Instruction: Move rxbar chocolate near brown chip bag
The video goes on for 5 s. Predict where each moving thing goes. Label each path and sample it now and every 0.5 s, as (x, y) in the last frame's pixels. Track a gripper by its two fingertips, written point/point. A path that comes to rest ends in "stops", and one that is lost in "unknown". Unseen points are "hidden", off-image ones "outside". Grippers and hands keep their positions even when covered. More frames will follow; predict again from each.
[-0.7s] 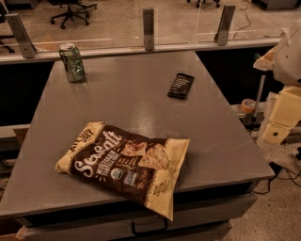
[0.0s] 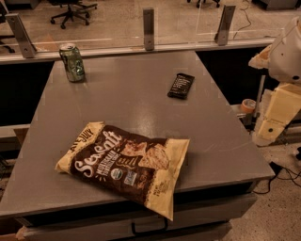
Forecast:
black rxbar chocolate bar: (181, 86) (181, 86) (181, 86) (181, 86) (181, 86) (182, 86) (182, 85) (182, 84) (183, 82) (185, 71) (185, 62)
robot gripper with yellow fingers: (259, 142)/(250, 64) (230, 124)/(228, 59) (201, 110)/(207, 55) (181, 100)/(193, 56) (174, 96)/(188, 60) (174, 95)/(188, 67) (174, 94)/(187, 73) (175, 91)/(183, 78) (177, 89)/(181, 81) (179, 79)/(182, 72) (179, 71)/(182, 64)

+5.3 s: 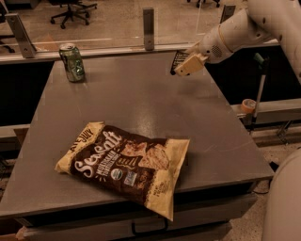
black rxbar chocolate bar: (183, 64) (174, 77) (166, 90) (162, 99) (160, 104) (157, 108) (154, 111) (153, 118) (156, 125) stops
robot gripper with yellow fingers: (177, 73)/(180, 65) (169, 86)/(172, 78) (162, 98)/(164, 89) (158, 107)/(160, 96) (156, 112)/(158, 100) (153, 116)/(155, 102) (150, 119)/(152, 104) (151, 124)/(151, 104) (155, 126)/(153, 103) (169, 106)/(174, 72) (190, 73)/(202, 31)

